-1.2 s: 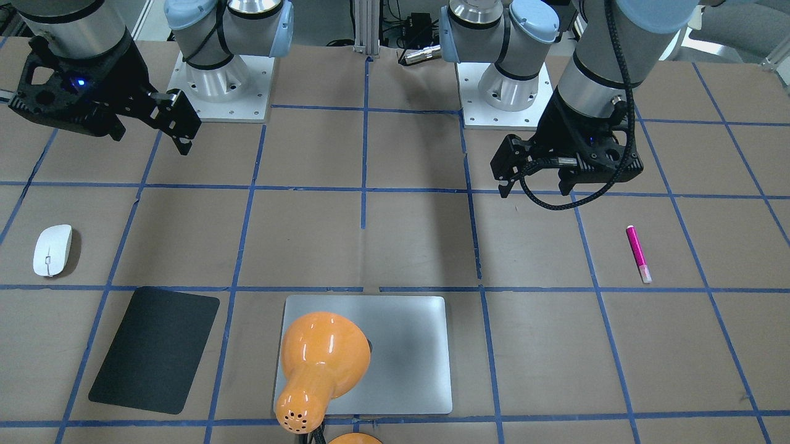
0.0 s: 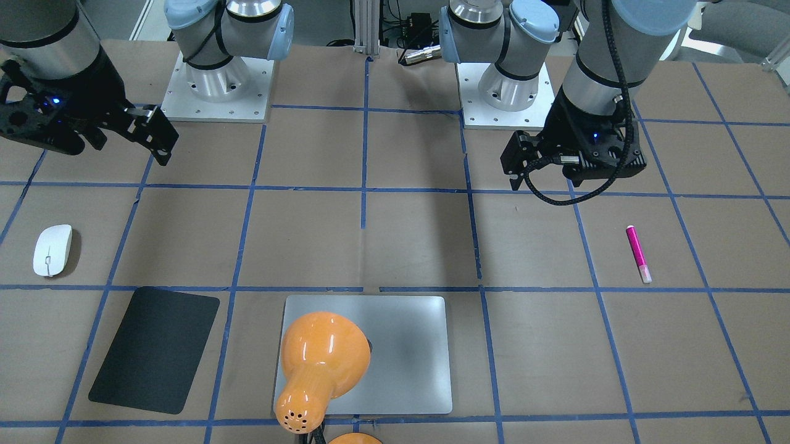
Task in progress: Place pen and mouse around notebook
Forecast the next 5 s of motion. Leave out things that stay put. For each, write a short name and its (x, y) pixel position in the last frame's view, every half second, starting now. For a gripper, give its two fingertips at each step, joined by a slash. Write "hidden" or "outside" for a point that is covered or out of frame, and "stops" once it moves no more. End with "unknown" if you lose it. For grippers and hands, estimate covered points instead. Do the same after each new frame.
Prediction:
pink pen: (638, 253) (638, 253) (638, 253) (638, 253) (638, 253) (638, 253) (610, 245) (581, 237) (507, 232) (427, 227) (406, 225)
robot's left gripper: (571, 183)/(515, 186) (619, 189)/(565, 190) (664, 205)/(619, 206) (663, 228)/(623, 229) (653, 241)/(619, 241) (640, 244)/(625, 244) (635, 240)/(628, 240) (584, 224)/(578, 225) (493, 213)/(488, 217) (416, 220)/(412, 226) (362, 220)/(360, 227)
robot's right gripper: (163, 162)/(104, 147) (84, 173)/(25, 166) (59, 205)/(2, 204) (59, 231)/(4, 231) (49, 238)/outside (47, 233)/outside (58, 245)/(9, 249) (63, 249)/(17, 253) (68, 250)/(22, 255) (73, 251)/(28, 255) (75, 252)/(33, 256)

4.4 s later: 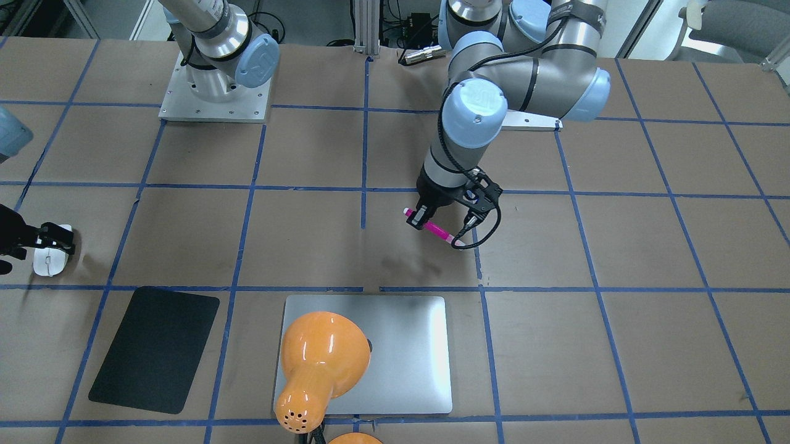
pink pen: (430, 227) (408, 226) (387, 224) (370, 223) stops
white computer mouse: (52, 249) (49, 249) (46, 249) (48, 257) (72, 294) (96, 331) (121, 354) (143, 360) (154, 362) stops
robot's left gripper: (423, 219)/(419, 225) (365, 219)/(363, 226) (354, 222)/(352, 229) (357, 226)/(352, 241) (375, 221)/(355, 256) (417, 206)/(375, 224) (496, 190)/(443, 191) (541, 179)/(487, 179) (544, 179)/(489, 179) (547, 180)/(491, 181) (553, 177)/(496, 179)
robot's right gripper: (72, 251)/(27, 255) (75, 252)/(32, 256) (69, 253)/(40, 256) (60, 255)/(30, 257) (85, 285)/(53, 284) (111, 334)/(79, 329) (144, 365)/(113, 360) (161, 365)/(131, 360) (172, 365)/(138, 361) (172, 342)/(120, 335) (164, 240)/(107, 233)

